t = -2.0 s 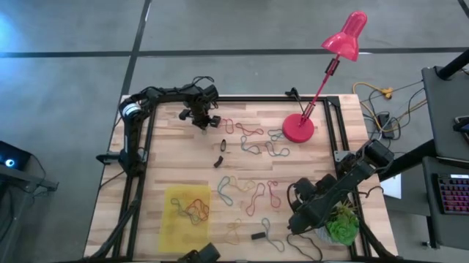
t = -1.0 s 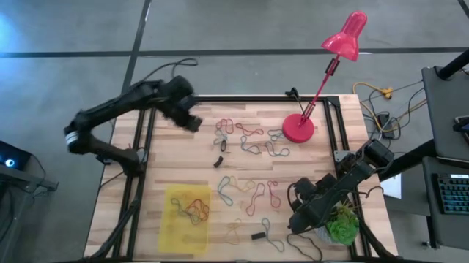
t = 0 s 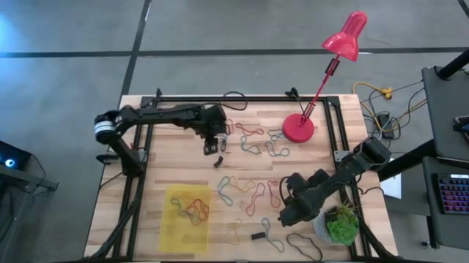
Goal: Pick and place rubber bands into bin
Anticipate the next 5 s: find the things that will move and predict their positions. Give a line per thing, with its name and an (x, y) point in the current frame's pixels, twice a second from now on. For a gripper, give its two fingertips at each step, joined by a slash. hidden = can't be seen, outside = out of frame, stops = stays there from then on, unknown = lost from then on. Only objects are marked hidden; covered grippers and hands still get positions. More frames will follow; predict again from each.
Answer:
light blue rubber band: (221, 137) hidden hidden hidden hidden hidden hidden (204, 131) hidden (178, 202) (182, 209)
robot's left gripper: (216, 135)/(217, 141) (220, 139)/(220, 146) (219, 138)/(219, 145) (217, 137)/(217, 144) (214, 137)/(214, 144) (215, 139)/(215, 143) (212, 139)/(212, 139) (196, 127)/(196, 127) (168, 170)/(168, 170) (173, 207)/(173, 207) (176, 213)/(176, 213)
robot's right gripper: (304, 188)/(310, 182) (305, 188)/(310, 182) (305, 188)/(311, 182) (305, 188)/(311, 182) (305, 188)/(311, 182) (305, 188)/(311, 182) (305, 188)/(311, 182) (305, 188)/(310, 182) (299, 192)/(305, 186) (289, 198)/(296, 193) (264, 227)/(267, 219)

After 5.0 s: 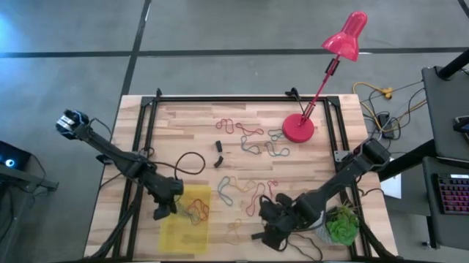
flat wide black band: (258, 235) (258, 235) hidden hidden hidden hidden (191, 203) (193, 207) (200, 212) stops
robot's left gripper: (176, 213)/(176, 213) (175, 211)/(173, 220) (169, 219)/(166, 226) (168, 220)/(165, 226) (166, 220)/(163, 226) (168, 200)/(165, 207) (164, 193)/(161, 201) (167, 193)/(164, 201) (171, 170)/(170, 178) (205, 159)/(205, 166) (221, 159)/(220, 165)
robot's right gripper: (264, 227)/(267, 219) (262, 246)/(261, 231) (256, 244)/(255, 227) (257, 246)/(257, 234) (258, 225)/(258, 225) (222, 198)/(222, 198) (191, 203)/(191, 202) (190, 203)/(193, 193) (236, 164)/(243, 155) (263, 179)/(270, 170) (288, 196)/(296, 190)

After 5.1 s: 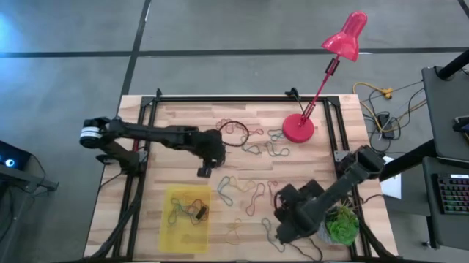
curved wide black band: (218, 161) (218, 161) (218, 161) (219, 161) (220, 161) (220, 161) (212, 164) (191, 187) (178, 213) (175, 217) (174, 217)
robot's left gripper: (223, 156)/(221, 162) (224, 154)/(222, 159) (221, 156)/(217, 161) (224, 154)/(220, 159) (222, 156)/(219, 161) (222, 159)/(222, 159) (219, 155)/(219, 155) (189, 179)/(189, 179) (172, 209)/(172, 210) (175, 199)/(173, 207) (180, 185)/(179, 193)
robot's right gripper: (291, 197)/(299, 191) (298, 200)/(306, 194) (299, 201)/(306, 195) (299, 201)/(306, 195) (299, 201)/(306, 195) (299, 201)/(307, 195) (299, 202)/(307, 196) (289, 194)/(296, 187) (270, 194)/(276, 186) (269, 193)/(275, 185) (232, 171)/(238, 165)

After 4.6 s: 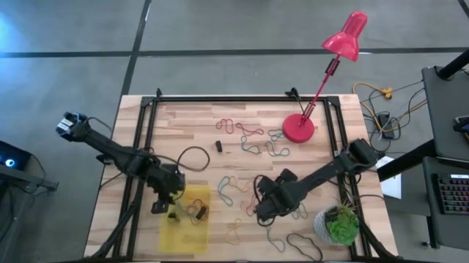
yellow rubber band: (306, 194) (306, 194) (306, 194) (306, 194) hidden hidden hidden hidden hidden hidden (197, 192)
robot's left gripper: (177, 196)/(175, 204) (180, 182)/(179, 190) (180, 171)/(180, 179) (182, 173)/(182, 181) (184, 176)/(184, 184) (186, 174)/(186, 183) stops
robot's right gripper: (268, 192)/(274, 184) (225, 164)/(232, 159) (237, 162)/(242, 155) (289, 199)/(292, 190) (310, 195)/(311, 186) (308, 194)/(309, 185) (308, 195)/(309, 190) (308, 195)/(308, 195) (279, 191)/(279, 191) (229, 187)/(229, 187) (196, 189)/(196, 189)

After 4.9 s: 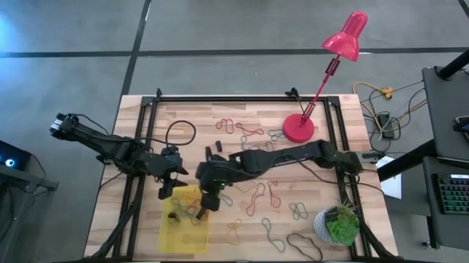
yellow rubber band: (198, 192) (195, 193) (193, 193) (190, 194) (188, 199) (189, 204) stops
robot's left gripper: (189, 174)/(188, 184) (191, 184)/(188, 196) (196, 188)/(194, 197) (195, 188)/(195, 188) (180, 196)/(180, 196) (173, 205)/(173, 205) (172, 207)/(172, 207) stops
robot's right gripper: (200, 188)/(200, 188) (195, 187)/(195, 187) (195, 186)/(195, 186) (195, 191)/(195, 191) (195, 196)/(197, 191) (242, 204)/(245, 195) (289, 246)/(290, 235) (294, 244)/(295, 235) (297, 241)/(297, 232) (296, 239)/(295, 231) (296, 233)/(296, 232)

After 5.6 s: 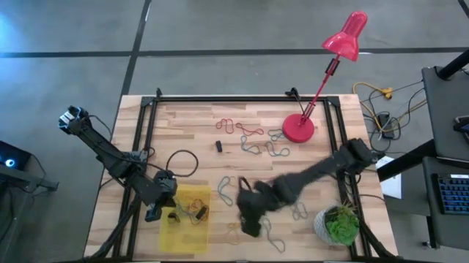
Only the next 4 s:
long thin black rubber band: hidden (204, 203) (195, 202) (191, 201) (185, 204) (182, 212) (185, 222) (186, 225) (186, 225)
robot's left gripper: (175, 207)/(175, 207) (186, 191)/(186, 198) (195, 191)/(193, 203) (201, 190)/(200, 200) (197, 189)/(197, 189) (176, 215)/(176, 215) (177, 215)/(175, 222) (176, 213)/(173, 222) (176, 208)/(172, 217)
robot's right gripper: (246, 215)/(246, 215) (204, 195)/(204, 195) (194, 192)/(194, 192) (190, 192)/(190, 192) (200, 196)/(200, 196) (233, 204)/(235, 196) (265, 228)/(266, 216) (299, 230)/(302, 221) (294, 218)/(299, 210)

